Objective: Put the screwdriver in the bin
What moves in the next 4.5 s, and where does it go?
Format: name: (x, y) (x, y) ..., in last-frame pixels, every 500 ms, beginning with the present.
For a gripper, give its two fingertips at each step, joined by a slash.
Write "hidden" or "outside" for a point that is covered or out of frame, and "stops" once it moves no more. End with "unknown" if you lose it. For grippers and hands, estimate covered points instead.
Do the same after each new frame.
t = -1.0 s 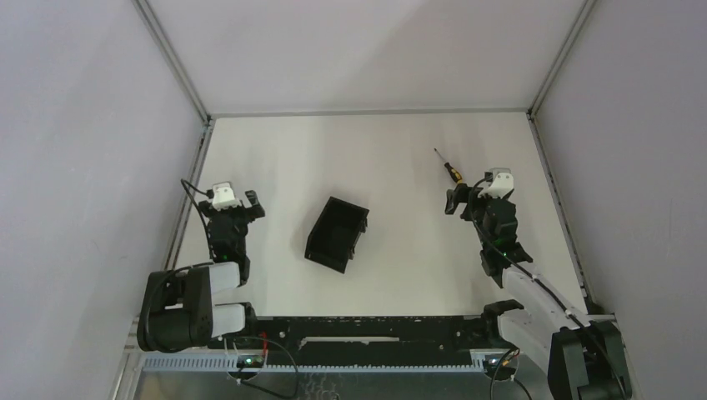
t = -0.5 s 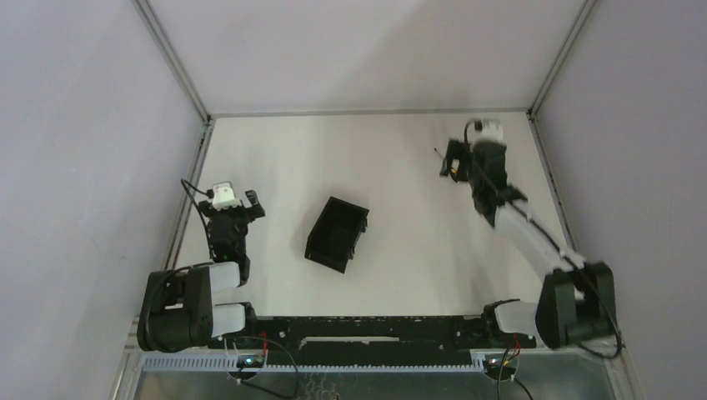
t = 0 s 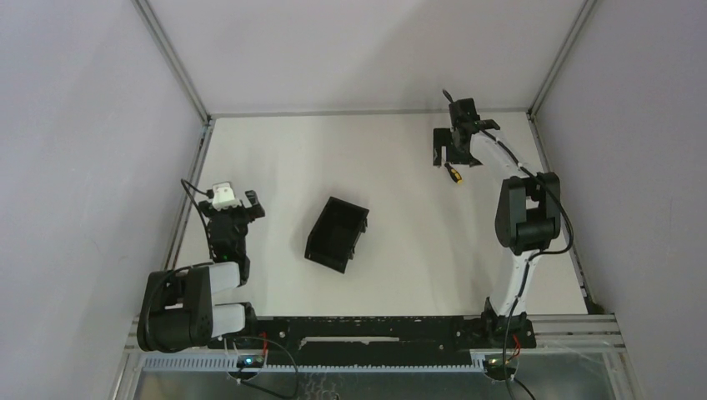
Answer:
yellow and black screwdriver: (450, 168) (450, 168) (450, 163) (383, 193) (338, 225) (336, 234) hidden (340, 241) stops
right gripper: (436, 165)/(477, 165) (439, 178)/(473, 173) (445, 171)/(458, 170) (379, 200)/(388, 200) (332, 231)/(341, 232) (330, 239)/(339, 242) (324, 243)/(350, 248) (326, 237)/(358, 242) (397, 192)/(435, 196) (461, 199)/(499, 202)

